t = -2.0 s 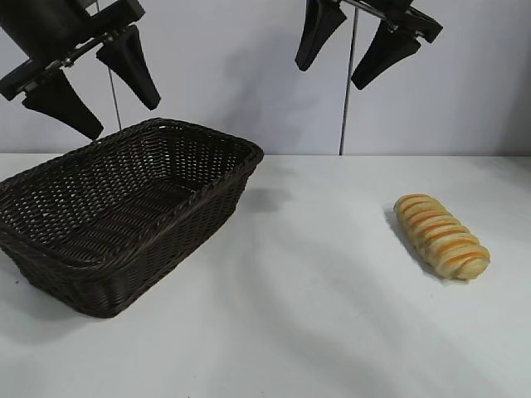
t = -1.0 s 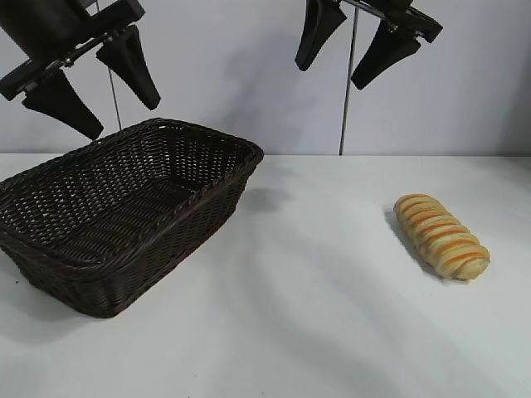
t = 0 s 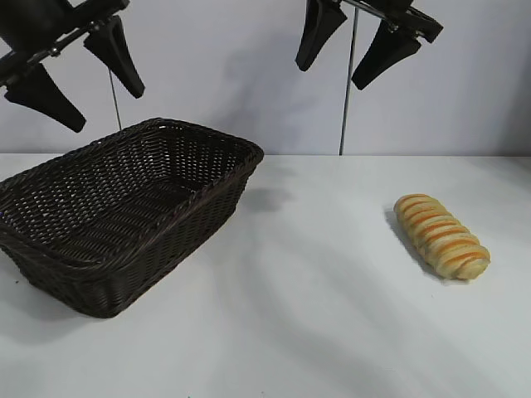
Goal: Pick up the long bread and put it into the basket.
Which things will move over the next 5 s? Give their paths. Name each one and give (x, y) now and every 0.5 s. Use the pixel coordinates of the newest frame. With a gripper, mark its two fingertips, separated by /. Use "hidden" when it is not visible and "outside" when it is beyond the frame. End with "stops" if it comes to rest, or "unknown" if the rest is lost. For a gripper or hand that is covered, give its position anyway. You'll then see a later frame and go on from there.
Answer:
left gripper: (80, 129)/(139, 95) (46, 138)/(112, 106) (20, 167)/(89, 135) (8, 190)/(64, 163) (0, 205)/(43, 183) (0, 211)/(45, 188) (0, 209)/(41, 184) (0, 253)/(29, 228) (0, 252)/(35, 222) (5, 260)/(42, 227) (15, 280)/(49, 246)

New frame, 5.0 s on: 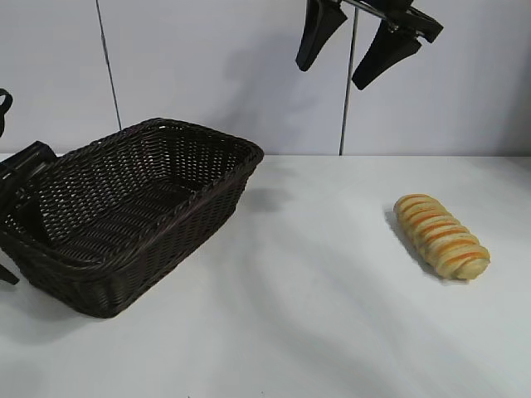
dark wicker basket: (126, 214) (149, 192) (173, 169) (178, 199) (185, 215) (188, 227) stops
left gripper: (16, 282)/(50, 247) (35, 245)/(58, 224) (55, 207)/(66, 201) (62, 208)/(76, 204) (82, 208)/(95, 203) (87, 221)/(101, 216) (57, 210)/(124, 208) (46, 172)/(108, 155) (52, 99)/(114, 63) (75, 136)/(137, 100) (76, 134)/(139, 98)

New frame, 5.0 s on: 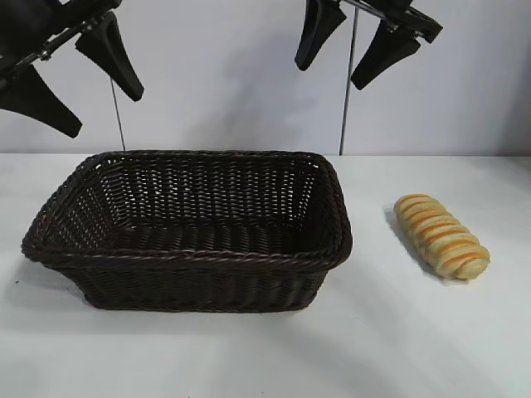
long striped bread: (441, 236) (441, 236) (441, 236) (441, 236) (441, 236) (440, 208) (437, 154) (412, 118) (327, 130) (259, 146) (231, 174)
right gripper: (300, 68)/(356, 87) (357, 90)/(417, 90) (390, 138)/(452, 133) (414, 184)/(477, 176) (415, 224)/(476, 214) (419, 214)/(471, 203) (426, 157)/(460, 148) (407, 121)/(429, 112) (325, 135)/(347, 123) (259, 153)/(280, 139) (234, 183)/(255, 167)

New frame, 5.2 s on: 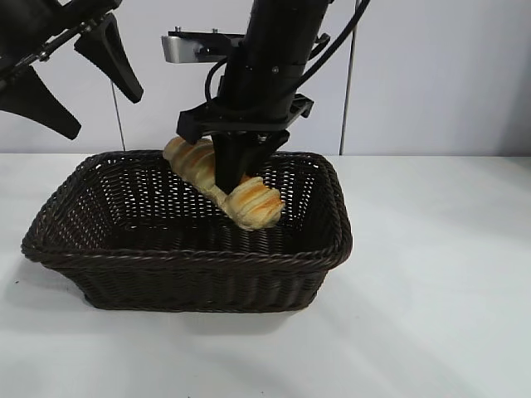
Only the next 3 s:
long striped bread: (222, 183) (243, 232) stops
right gripper: (227, 192)/(246, 177) (210, 198)/(259, 181) (257, 135)/(307, 137) (297, 79)/(352, 95) (304, 66)/(360, 86) (311, 91)/(367, 109) (313, 99)/(369, 115)

